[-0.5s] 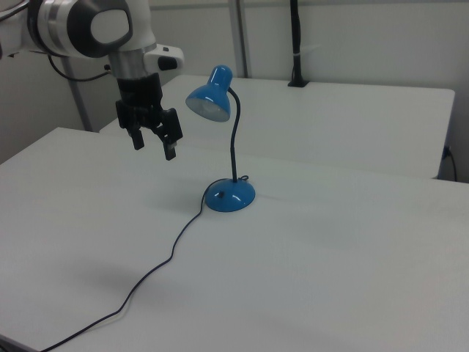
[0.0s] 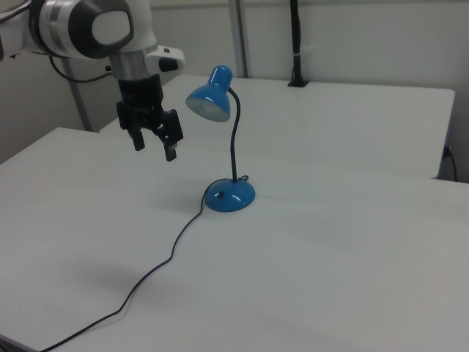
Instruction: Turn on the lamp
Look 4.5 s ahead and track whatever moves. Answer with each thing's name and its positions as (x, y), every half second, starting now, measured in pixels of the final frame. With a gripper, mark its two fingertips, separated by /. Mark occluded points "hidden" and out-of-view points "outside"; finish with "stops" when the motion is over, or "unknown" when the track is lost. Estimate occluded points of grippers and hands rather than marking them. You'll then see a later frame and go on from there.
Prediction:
gripper: (172, 159)/(143, 150) (168, 162)/(151, 158) (185, 164)/(185, 164) (212, 174)/(212, 174) (220, 183)/(220, 183) (222, 186)/(222, 186) (221, 189)/(221, 189) (222, 189)/(222, 189) (223, 187)/(223, 187) (208, 186)/(208, 186)

